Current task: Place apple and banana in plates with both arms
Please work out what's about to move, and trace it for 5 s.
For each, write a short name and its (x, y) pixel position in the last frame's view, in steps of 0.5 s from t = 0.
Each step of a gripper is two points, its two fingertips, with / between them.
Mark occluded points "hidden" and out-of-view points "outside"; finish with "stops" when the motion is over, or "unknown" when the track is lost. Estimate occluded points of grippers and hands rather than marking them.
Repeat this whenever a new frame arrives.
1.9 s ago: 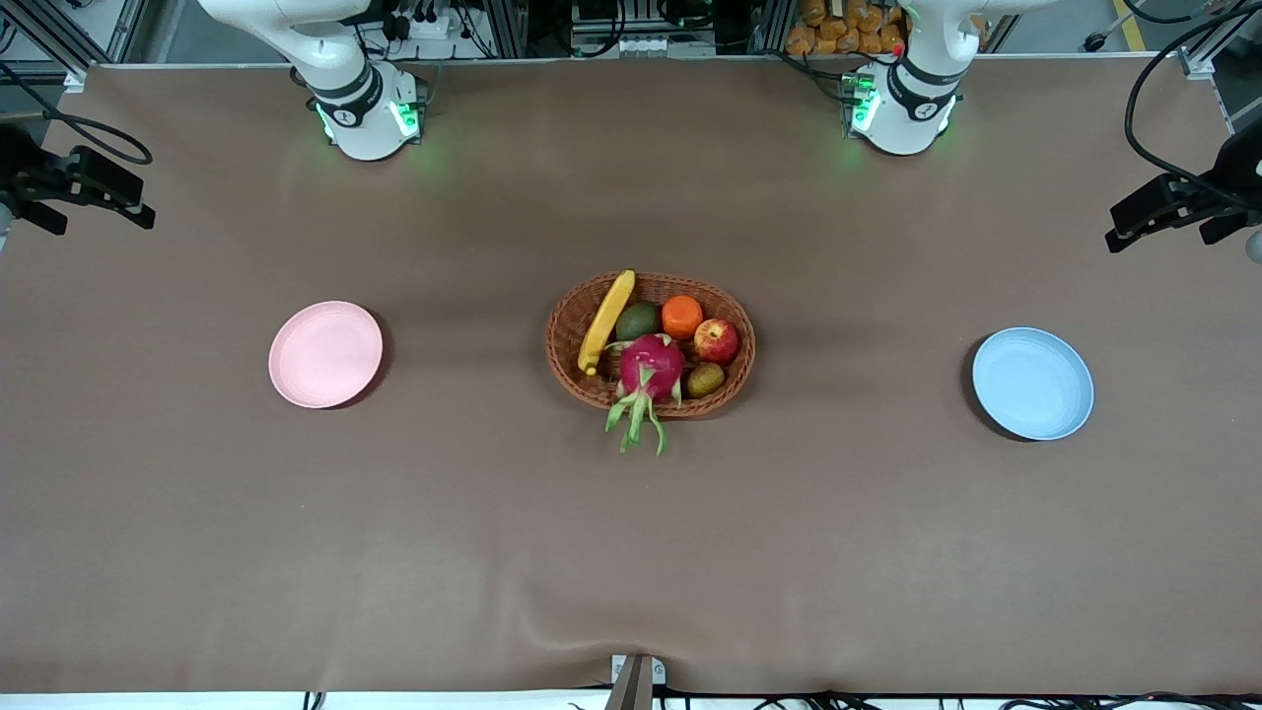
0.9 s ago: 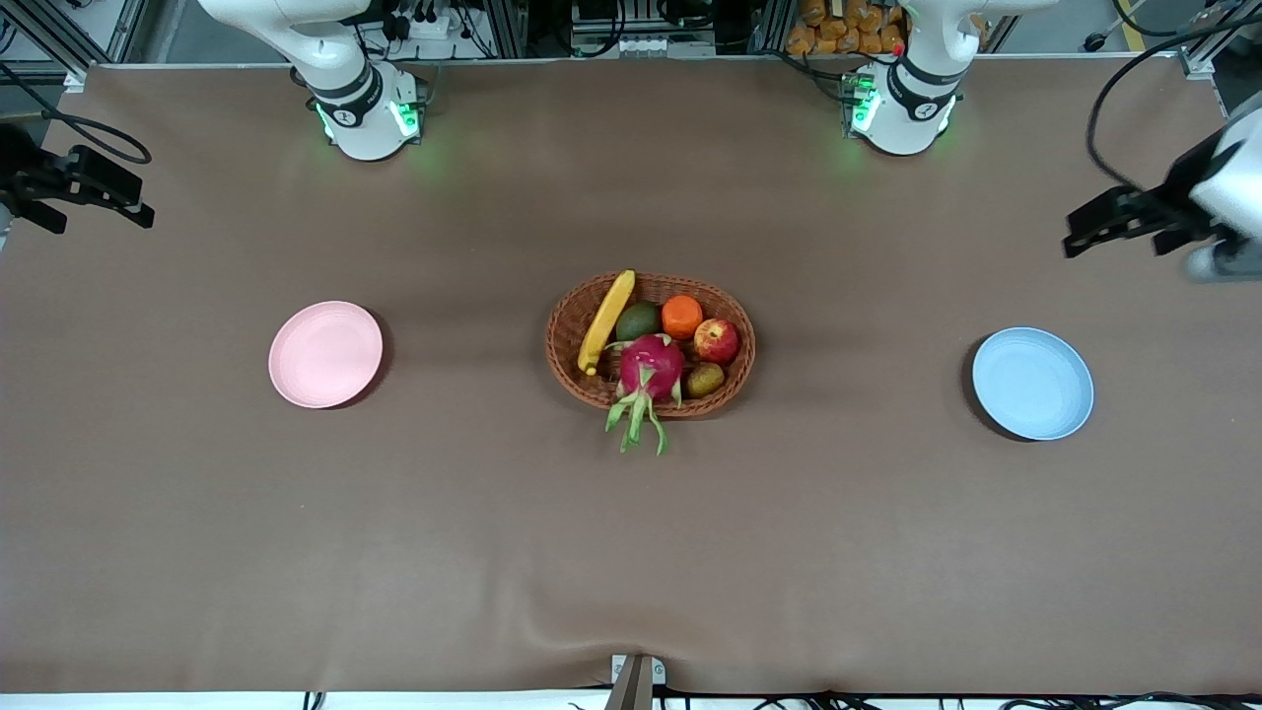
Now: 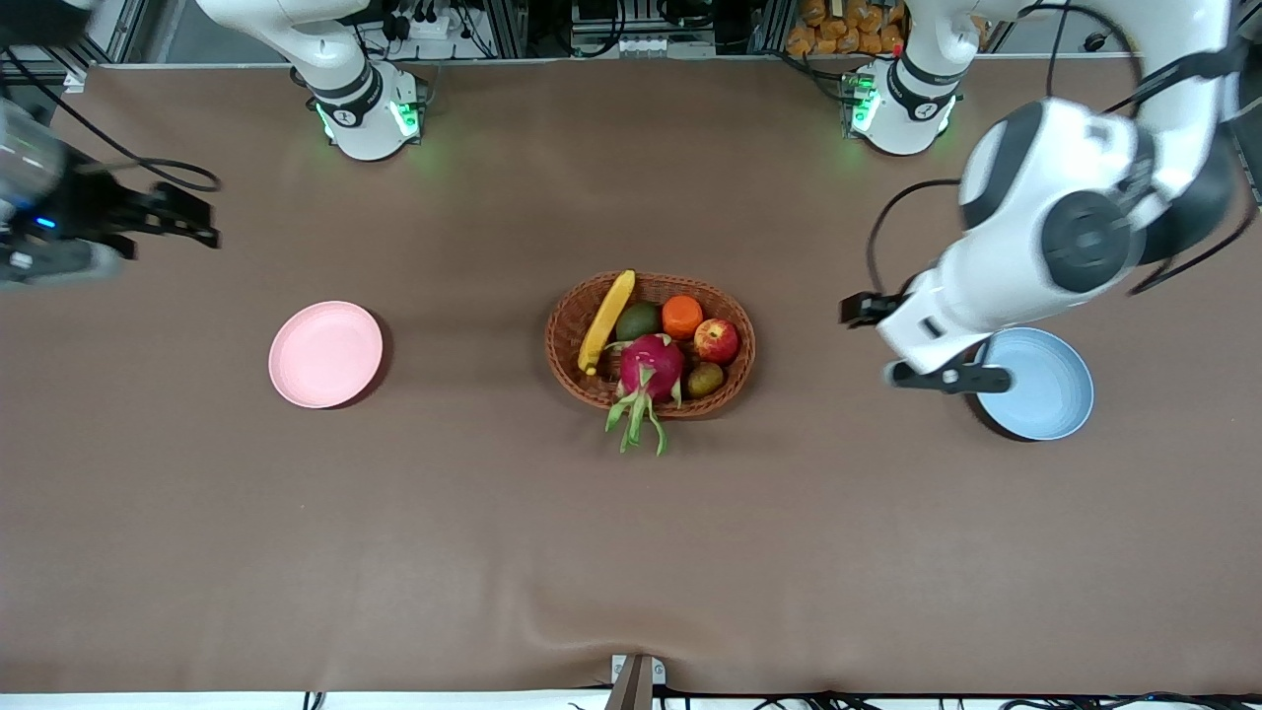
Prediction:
robot's left gripper: (854, 322)/(922, 326) (780, 347)/(840, 341) (706, 345)/(762, 336) (690, 345)/(744, 334) (689, 356)/(741, 344) (685, 351)/(736, 341) (691, 347)/(742, 338) (691, 347)/(742, 337) (694, 346)/(739, 338) (695, 346)/(733, 340) (712, 336)/(754, 328)
robot's right gripper: (136, 250)/(213, 240) (287, 281)/(357, 269) (486, 270)/(551, 272) (510, 284)/(572, 288) (505, 286)/(566, 291) (501, 286)/(562, 291) (491, 289)/(551, 296) (483, 291)/(544, 299) (484, 290)/(545, 299) (484, 290)/(544, 298) (494, 286)/(554, 295)

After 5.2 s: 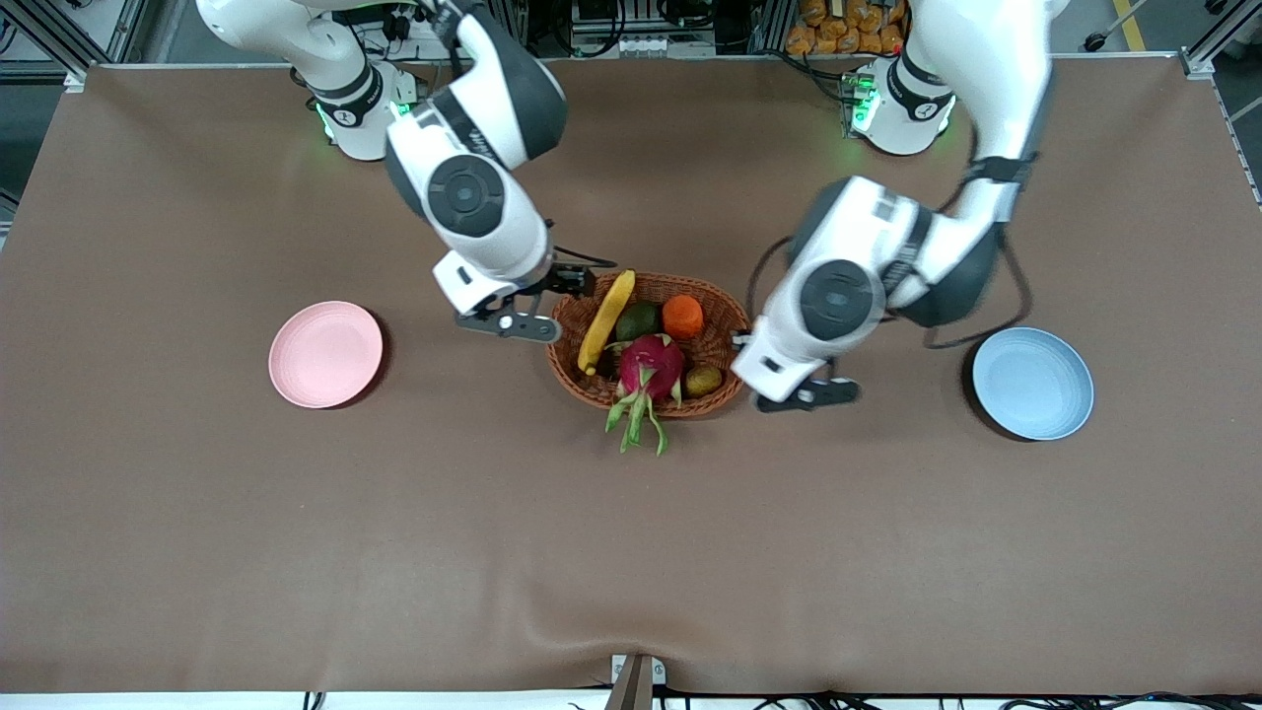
yellow banana: (605, 321) (605, 321) (605, 321) (605, 321) (605, 321) (605, 321) (608, 324) (603, 331) (581, 339) (504, 358) (391, 385)
red apple: hidden (887, 371) (971, 369) (1000, 374) (1008, 375) (1023, 372) (1035, 371) stops
robot's left gripper: (752, 345)/(796, 339) (867, 375)/(911, 373) (958, 374)/(1000, 370) (982, 379)/(1024, 378) (988, 378)/(1028, 379) (1004, 378)/(1045, 380) (1020, 373)/(1060, 375) (1022, 378)/(1062, 380) (1015, 378)/(1070, 382) (1015, 395)/(1075, 402) (1029, 408)/(1096, 419)
robot's right gripper: (516, 283)/(576, 293) (575, 289)/(626, 298) (592, 287)/(638, 295) (595, 288)/(635, 295) (599, 290)/(636, 296) (605, 292)/(633, 296) (609, 293)/(628, 296) (605, 293)/(625, 297) (585, 299)/(605, 303) (506, 308)/(528, 315) (390, 342)/(412, 349)

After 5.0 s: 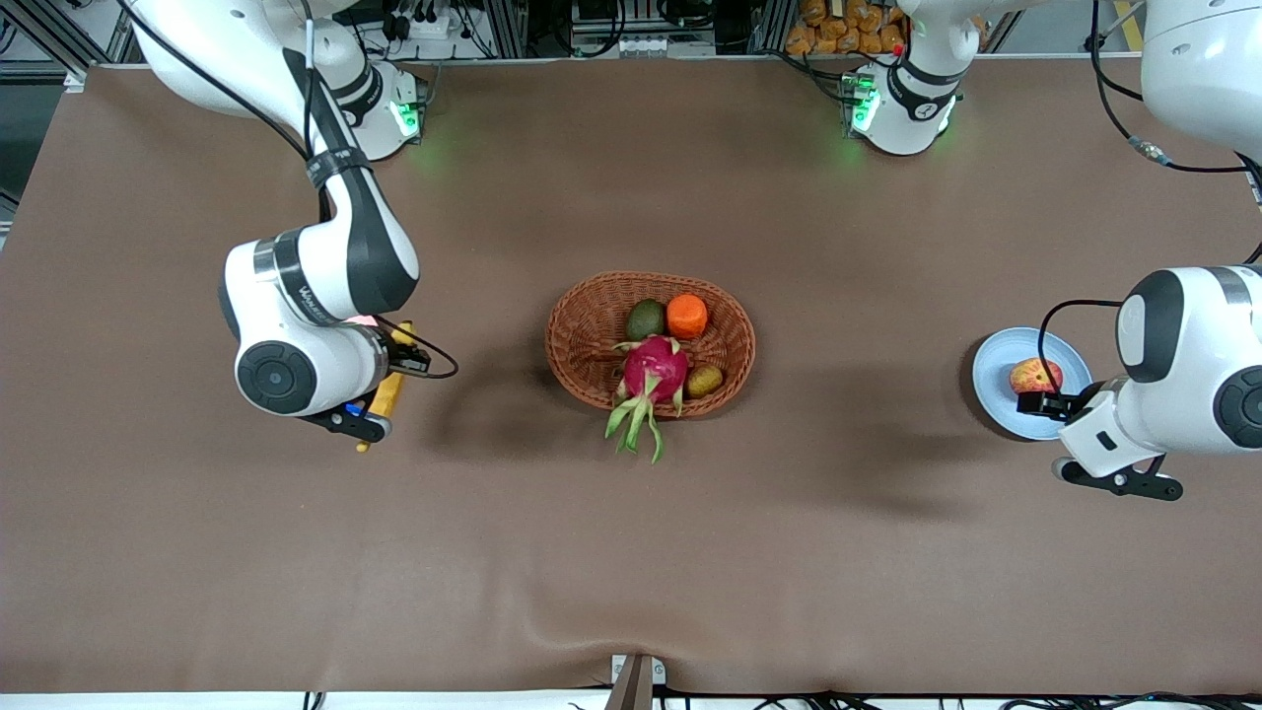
yellow banana: (387, 387) (354, 371) (341, 357) (331, 343) (327, 334) stops
robot's left gripper: (1028, 408)/(1095, 419) (1028, 417)/(1098, 430) (1018, 375)/(1093, 389) (1054, 281)/(1133, 287) (1086, 197)/(1170, 202) (1096, 194)/(1179, 196) (1094, 217)/(1177, 218) (1104, 223)/(1189, 224) stops
robot's right gripper: (389, 341)/(411, 349) (358, 325)/(380, 331) (312, 303)/(333, 308) (314, 297)/(333, 300) (305, 297)/(340, 302) (241, 283)/(301, 290) (150, 274)/(224, 282) (45, 241)/(128, 237) (75, 208)/(153, 200) (107, 202)/(182, 194) (119, 211)/(196, 202)

